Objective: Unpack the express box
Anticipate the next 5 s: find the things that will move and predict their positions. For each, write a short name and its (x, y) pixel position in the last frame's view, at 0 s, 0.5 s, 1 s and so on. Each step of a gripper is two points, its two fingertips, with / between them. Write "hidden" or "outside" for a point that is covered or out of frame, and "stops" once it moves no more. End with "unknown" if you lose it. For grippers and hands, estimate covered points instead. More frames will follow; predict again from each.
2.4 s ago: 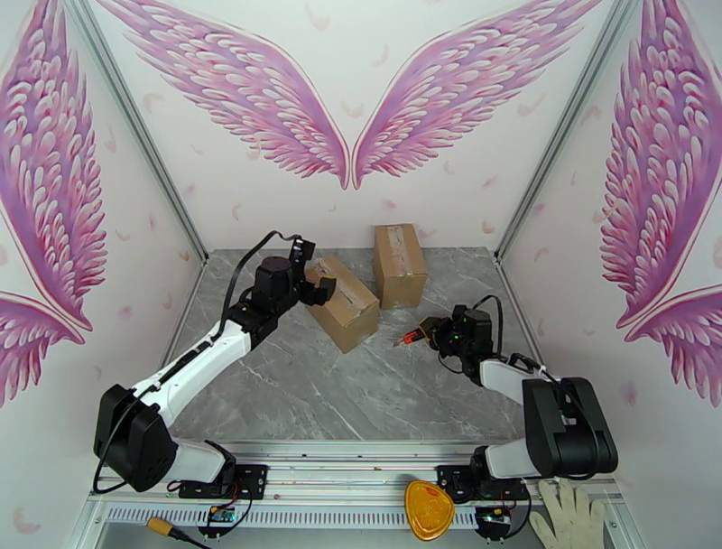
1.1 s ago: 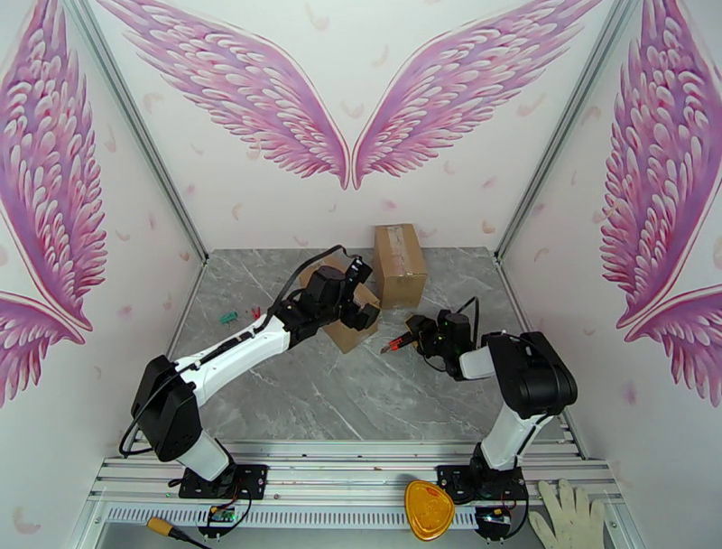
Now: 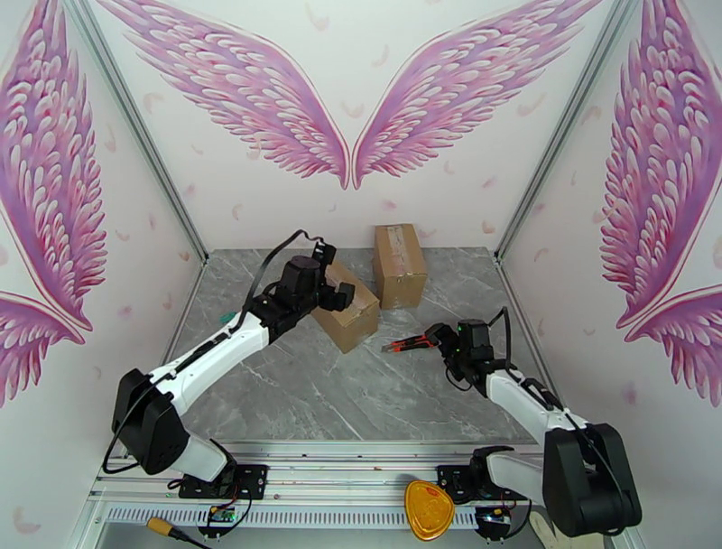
left gripper: (349, 294)/(342, 303) (318, 286)/(315, 295) (320, 288)/(317, 295) (323, 274)/(322, 282) (315, 263)/(315, 271) (314, 270)/(314, 277) (309, 266)/(309, 273) (308, 267)/(308, 274) stops
right gripper: (430, 345)/(424, 334) (383, 302)/(385, 293) (353, 302)/(354, 294) (347, 310)/(347, 302) (342, 297)/(342, 289) (335, 276)/(335, 270) (324, 271)/(323, 264) (322, 276)/(322, 269) (321, 278)/(319, 271) (315, 270)/(315, 262) (316, 267)/(316, 259)

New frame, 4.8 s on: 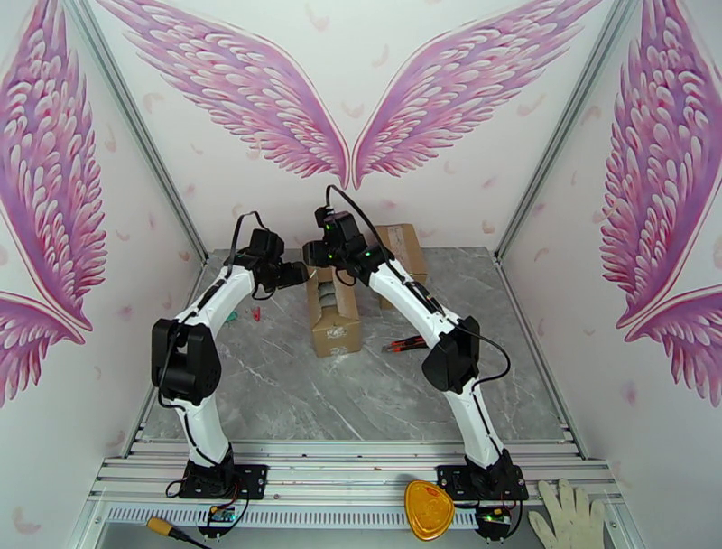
left gripper: (309, 272)/(309, 278) (315, 271)/(315, 278) (321, 269)/(320, 278) (327, 268)/(326, 278) (321, 273)/(319, 280) (316, 274)/(312, 281) (313, 277)/(309, 282) stops
right gripper: (312, 264)/(312, 256) (321, 270)/(321, 262) (329, 276)/(329, 268) (337, 281)/(337, 273) (341, 284)/(341, 276) (342, 280)/(341, 272) (337, 286)/(333, 279) (340, 293)/(337, 286) (351, 294)/(349, 286) (361, 295)/(361, 287) (360, 282)/(359, 273)

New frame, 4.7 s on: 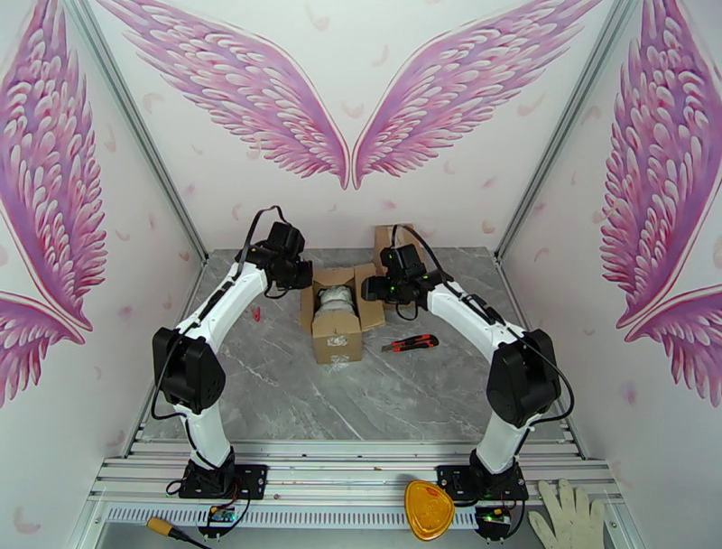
left gripper: (310, 282)/(306, 286) (314, 282)/(310, 286) (321, 281)/(317, 284) (320, 279)/(316, 283) (320, 281)/(316, 284) (321, 284)/(316, 287) (323, 286)/(318, 289) stops
right gripper: (365, 295)/(365, 287) (355, 278)/(354, 269) (346, 285)/(345, 276) (342, 306)/(341, 297) (338, 303)/(338, 294) (340, 289)/(338, 281) (341, 273)/(340, 265) (348, 277)/(347, 268) (347, 276)/(347, 267) (345, 274)/(344, 265) (342, 271)/(342, 262)

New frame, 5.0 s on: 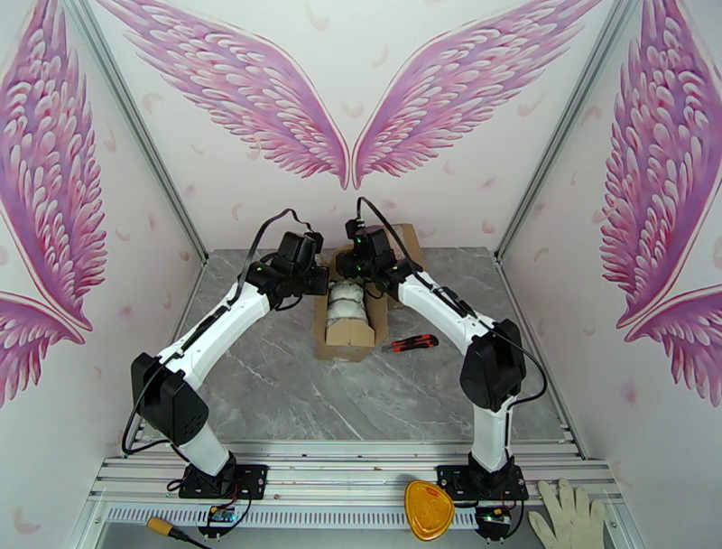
cardboard box with slit tape: (349, 310) (344, 295) (338, 285) (336, 280) (344, 281) (352, 281) (358, 283) (358, 283) (358, 284) (359, 282) (361, 274)
grey and white plush toy: (346, 305) (342, 294) (337, 286) (334, 280) (343, 282) (352, 284) (357, 286) (358, 285) (359, 286) (359, 285) (360, 279)
left gripper: (326, 287)/(322, 290) (323, 277)/(318, 280) (317, 269)/(312, 272) (315, 262)/(310, 265) (324, 267)/(320, 270) (334, 271)/(329, 274) (341, 273)/(336, 276) (342, 273)/(337, 276) (341, 273)/(337, 277) (339, 272)/(335, 276) (333, 268)/(329, 271)
right gripper: (342, 271)/(342, 262) (337, 296)/(334, 286) (337, 316)/(333, 308) (335, 337)/(331, 328) (339, 319)/(338, 308) (343, 302)/(345, 289) (349, 302)/(351, 288) (354, 304)/(355, 289) (356, 305)/(357, 292) (359, 302)/(360, 293) (365, 294)/(367, 285)

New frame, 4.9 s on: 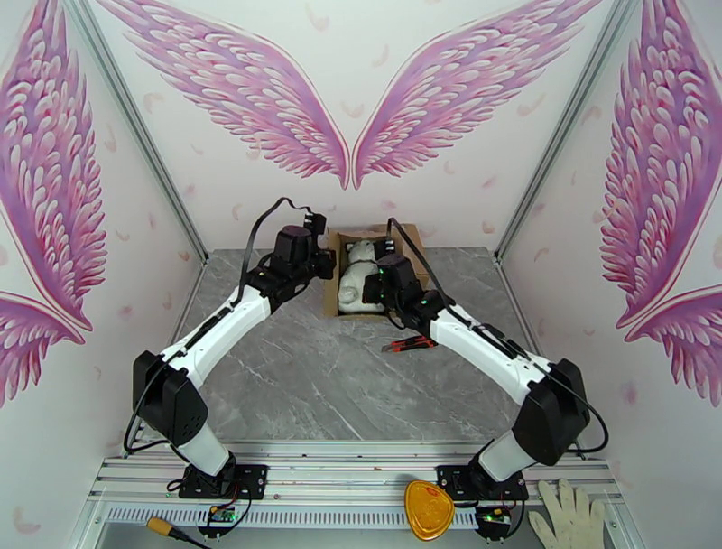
cardboard box with slit tape: (362, 274) (359, 274) (355, 275) (351, 284) (345, 288) (345, 291) (345, 291) (344, 290) (341, 286) (318, 281) (289, 282)
grey and white plush toy: (361, 280) (357, 277) (355, 275) (365, 300) (351, 298) (346, 298) (346, 300) (350, 291) (358, 267) (380, 230) (363, 241)
left gripper: (334, 268)/(329, 271) (332, 268)/(327, 271) (328, 268)/(323, 271) (324, 271)/(320, 275) (319, 272)/(315, 276) (320, 273)/(316, 276) (322, 273)/(317, 277) (320, 271)/(315, 274) (315, 265)/(310, 269) (296, 252)/(291, 255) (264, 251)/(261, 254)
right gripper: (365, 296)/(367, 287) (365, 288)/(367, 279) (365, 284)/(367, 274) (370, 281)/(370, 272) (353, 286)/(353, 276) (343, 301)/(338, 286) (343, 308)/(336, 294) (352, 298)/(348, 289) (369, 278)/(365, 268) (390, 245)/(387, 235) (362, 253)/(360, 242)

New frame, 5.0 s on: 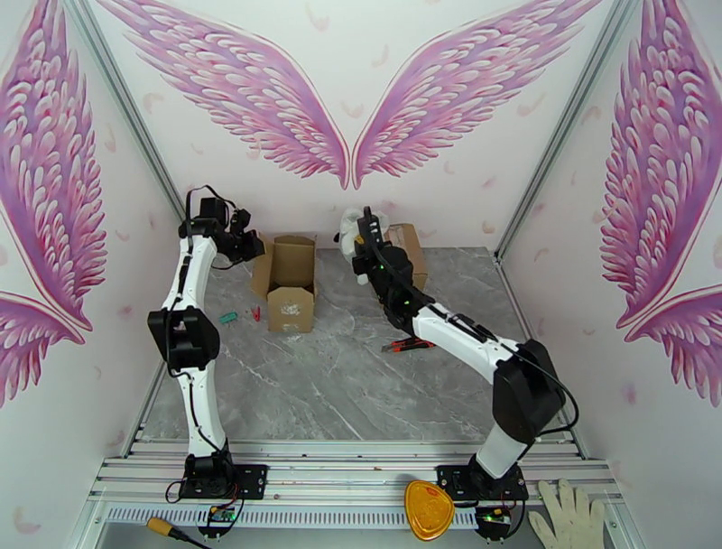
grey and white plush toy: (363, 241) (341, 252) (331, 269) (339, 275) (346, 280) (351, 284) (351, 284) (351, 284) (351, 284) (351, 284) (344, 287)
left gripper: (264, 251)/(261, 254) (257, 251)/(254, 255) (254, 249)/(250, 253) (253, 249)/(250, 254) (252, 248)/(249, 254) (266, 241)/(262, 250) (301, 227)/(298, 240) (333, 218)/(330, 234) (352, 232)/(349, 246) (370, 247)/(368, 257) (377, 261)/(375, 270)
right gripper: (362, 253)/(360, 242) (339, 265)/(335, 254) (323, 281)/(319, 272) (315, 286)/(325, 270) (307, 292)/(331, 268) (323, 286)/(350, 261) (373, 265)/(386, 247) (414, 249)/(415, 237) (411, 254)/(412, 244) (409, 260)/(410, 251) (403, 269)/(404, 261)

